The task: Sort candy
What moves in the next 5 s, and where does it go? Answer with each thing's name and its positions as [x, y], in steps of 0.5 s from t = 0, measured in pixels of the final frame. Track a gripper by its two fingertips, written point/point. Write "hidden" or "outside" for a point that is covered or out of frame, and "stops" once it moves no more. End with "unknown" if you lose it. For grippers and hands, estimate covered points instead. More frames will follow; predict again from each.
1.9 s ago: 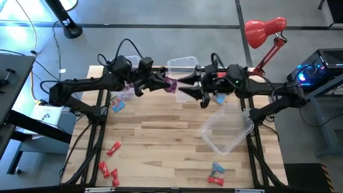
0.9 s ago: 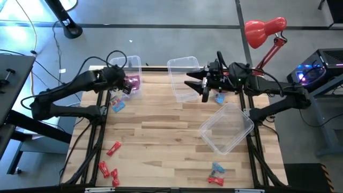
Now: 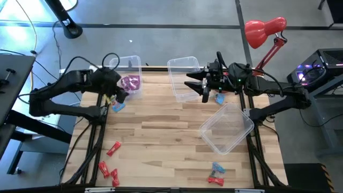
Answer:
blue candy packet: [117, 104] hidden hidden hidden hidden hidden hidden hidden hidden [182, 81] [187, 88]
robot's left gripper: [124, 90]/[129, 94] [120, 106]/[125, 113] [114, 116]/[120, 120] [119, 107]/[124, 111] [115, 107]/[119, 112] [118, 106]/[121, 109] [125, 112]/[125, 112] [139, 118]/[139, 118] [164, 96]/[164, 96] [179, 79]/[180, 80] [178, 82]/[181, 88]
robot's right gripper: [185, 82]/[187, 75] [185, 86]/[188, 79] [186, 86]/[188, 79] [186, 86]/[188, 80] [186, 87]/[188, 80] [186, 87]/[188, 80] [186, 91]/[188, 84] [186, 93]/[188, 86] [186, 89]/[187, 82] [186, 86]/[188, 78] [199, 86]/[199, 79]

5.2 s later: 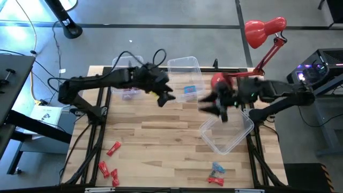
blue and grey candy packet: [217, 170] hidden hidden hidden hidden hidden hidden [184, 85] [178, 86] stops
robot's left gripper: [172, 91]/[175, 98] [169, 96]/[171, 102] [169, 93]/[171, 99] [169, 93]/[171, 99] [163, 74]/[165, 81] [150, 65]/[152, 72] [153, 86]/[151, 94] [151, 92]/[148, 102] [151, 88]/[149, 98] stops
robot's right gripper: [199, 110]/[199, 103] [221, 172]/[224, 165] [217, 176]/[224, 171] [217, 173]/[222, 168] [225, 166]/[226, 165] [210, 143]/[210, 143] [191, 82]/[191, 82] [188, 77]/[191, 74] [213, 86]/[219, 81] [215, 94]/[221, 91] [214, 100]/[220, 97]

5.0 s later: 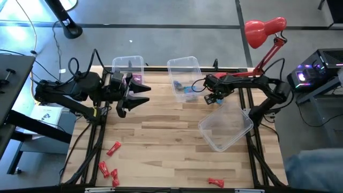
blue candy packet: [190, 91] [190, 91] [190, 91] [190, 91] [190, 91] [190, 91] [190, 91] [190, 91] [189, 89] [182, 92] [182, 92]
blue and grey candy packet: [178, 86] [178, 85] [178, 85] [178, 85] [178, 85] [178, 85] [178, 85] [178, 85] [177, 85] [171, 86] hidden
blue candy packet: [219, 98] hidden hidden [188, 91] [187, 92] [186, 94] [186, 94] [186, 94] [185, 92] [177, 94] [177, 94]
clear plastic container: [186, 79] [186, 79] [186, 79] [186, 79] [186, 79] [186, 79] [186, 79] [186, 79] [181, 78] [178, 80] [178, 80]
clear plastic container: [226, 127] [226, 127] [226, 127] [226, 127] [226, 127] [226, 127] [226, 127] [223, 122] [223, 122] [223, 122] [220, 117]
robot's left gripper: [151, 89]/[149, 98] [149, 88]/[148, 97] [140, 73]/[141, 81] [152, 82]/[154, 90] [150, 85]/[152, 93] [155, 88]/[155, 97] [173, 87]/[174, 96] [177, 82]/[180, 85] [170, 86]/[170, 86] [161, 84]/[161, 84] [162, 75]/[162, 75]
robot's right gripper: [214, 100]/[220, 97] [219, 99]/[219, 99] [206, 84]/[206, 84] [187, 77]/[188, 76] [186, 80]/[190, 74] [208, 114]/[208, 113] [218, 115]/[218, 115] [217, 105]/[217, 105] [217, 103]/[217, 103] [217, 103]/[217, 103] [223, 109]/[223, 109]

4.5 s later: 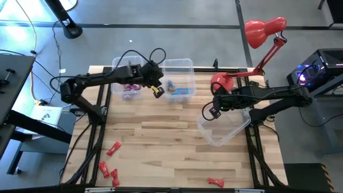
blue candy packet: [182, 92] [182, 92] [182, 92] [181, 92] [178, 93] [175, 94] stops
blue and grey candy packet: [171, 86] hidden hidden [170, 86] [166, 88] [163, 88] stops
blue candy packet: [177, 94] [177, 94] [177, 94] [176, 94] [171, 96] [168, 96] stops
red candy: [114, 148] [114, 148] [114, 148] [114, 148] [114, 148] [114, 148] [114, 148] [114, 148] [114, 148] [118, 145] [130, 137]
clear plastic container: [178, 80] [178, 80] [178, 80] [177, 80] [171, 81] stops
clear plastic container: [223, 122] [220, 117] [216, 112] [214, 108] [214, 108] [213, 107] [210, 104] [207, 100] stops
robot's left gripper: [161, 84]/[161, 84] [162, 75]/[162, 75] [175, 81]/[175, 81] [170, 88]/[170, 88] [161, 91]/[161, 91] [154, 82]/[154, 82] [150, 89]/[150, 89] [134, 117]/[134, 117] [114, 139]/[119, 144] [111, 145]/[118, 150] [119, 148]/[121, 149]
robot's right gripper: [217, 103]/[217, 103] [223, 109]/[223, 109] [213, 97]/[213, 97] [201, 85]/[201, 85] [197, 84]/[197, 84] [206, 92]/[206, 92] [197, 89]/[197, 89] [202, 79]/[202, 79] [204, 82]/[204, 82] stops

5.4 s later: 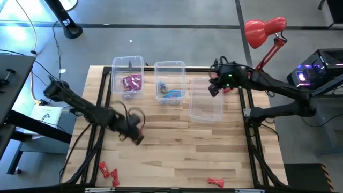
red candy: [140, 130] [174, 98] [203, 93] [200, 114] stops
red candy: [216, 182] [216, 182] [216, 182] [216, 182] [216, 182] [216, 182] hidden hidden hidden hidden [196, 103]
robot's left gripper: [138, 135]/[139, 135] [176, 100]/[176, 100] [203, 92]/[205, 96] [196, 102]/[196, 109] [169, 99]/[169, 107] [159, 100]/[161, 106] [159, 100]/[161, 106] [160, 97]/[162, 104] [152, 73]/[154, 82] [141, 69]/[142, 78] [142, 94]/[143, 101]
robot's right gripper: [209, 82]/[209, 82] [210, 83]/[210, 83] [211, 76]/[211, 76] [210, 84]/[210, 84] [209, 133]/[211, 128] [218, 175]/[222, 167] [215, 185]/[219, 177] [220, 165]/[221, 163] [220, 139]/[220, 138] [207, 99]/[209, 97] [202, 96]/[208, 89]

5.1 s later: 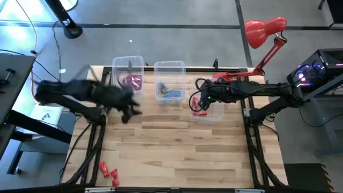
red candy: [115, 177] [115, 177] [115, 177] hidden hidden hidden [194, 97] [204, 95] [198, 108] [199, 99] [199, 99]
robot's left gripper: [140, 106]/[142, 112] [115, 156]/[122, 161] [106, 179]/[114, 182] [119, 173]/[126, 176] [140, 134]/[141, 135] [171, 90]/[171, 91] [203, 98]/[203, 100] [207, 93]/[208, 99] [205, 95]/[207, 102] [182, 103]/[181, 113] [129, 135]/[132, 144]
robot's right gripper: [202, 96]/[208, 89] [202, 96]/[207, 89] [202, 95]/[208, 89] [202, 96]/[208, 89] [202, 97]/[207, 90] [201, 93]/[207, 87] [202, 80]/[209, 75] stops

